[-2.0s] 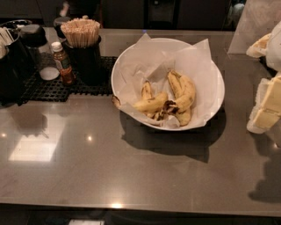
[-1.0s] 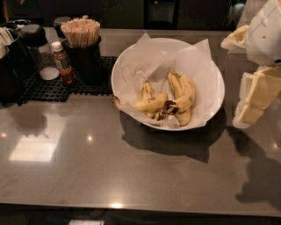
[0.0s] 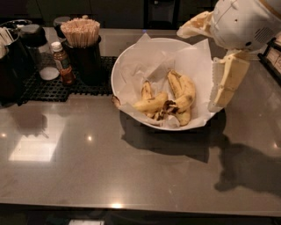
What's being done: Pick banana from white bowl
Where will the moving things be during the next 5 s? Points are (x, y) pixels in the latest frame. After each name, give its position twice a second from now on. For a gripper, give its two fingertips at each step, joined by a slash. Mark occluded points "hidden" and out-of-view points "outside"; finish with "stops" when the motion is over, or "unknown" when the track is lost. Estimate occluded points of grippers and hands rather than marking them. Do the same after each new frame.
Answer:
robot gripper: (179, 34)/(213, 110) (167, 32)/(198, 100) (158, 36)/(186, 98) (150, 43)/(176, 100) (147, 52)/(170, 105) (147, 59)/(167, 103) (147, 61)/(166, 102) (148, 55)/(167, 96) (149, 50)/(170, 92) (149, 61)/(172, 103) (149, 62)/(175, 106)

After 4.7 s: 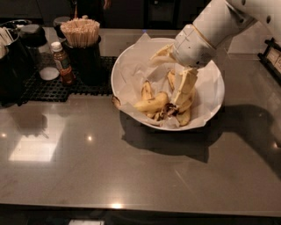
robot gripper: (150, 64)/(173, 107) (148, 61)/(176, 105) (142, 51)/(176, 97) (139, 47)/(170, 86) (144, 58)/(158, 77) (142, 60)/(156, 81) (137, 54)/(166, 87) (138, 57)/(164, 88) (136, 60)/(162, 90) stops

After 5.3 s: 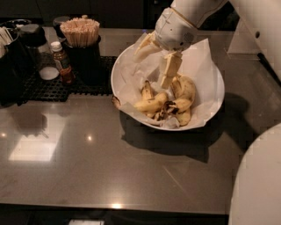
robot gripper: (135, 60)/(162, 90) (137, 59)/(167, 93) (138, 65)/(171, 100) (138, 63)/(171, 98) (135, 53)/(166, 87) (136, 53)/(163, 85) (139, 64)/(161, 88) (143, 73)/(158, 89) (141, 71)/(162, 92) (140, 70)/(163, 94) (140, 74)/(163, 97)

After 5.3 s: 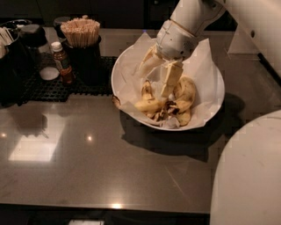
yellow banana with long stem: (146, 104) (146, 104) (147, 105) (147, 106) (147, 106) (145, 105) (144, 105) (144, 105) (153, 96) (164, 85) (172, 75)
robot gripper: (140, 76)/(162, 99) (140, 82)/(161, 105) (140, 89)/(160, 111) (141, 90)/(162, 112) (142, 91)/(162, 112) (144, 94)/(157, 114) (145, 96)/(155, 115) (145, 97)/(154, 115) (150, 91)/(158, 112) (159, 81)/(165, 106) (168, 69)/(172, 98)

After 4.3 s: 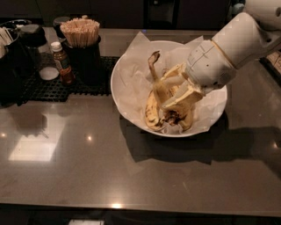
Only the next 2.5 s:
yellow banana with long stem: (162, 88) (170, 78) (178, 68) (179, 79) (180, 90) (181, 97)
robot gripper: (156, 84)/(162, 109) (165, 73)/(169, 100) (173, 62)/(176, 92) (173, 74)/(176, 103) (172, 86)/(176, 114) (172, 94)/(176, 121)

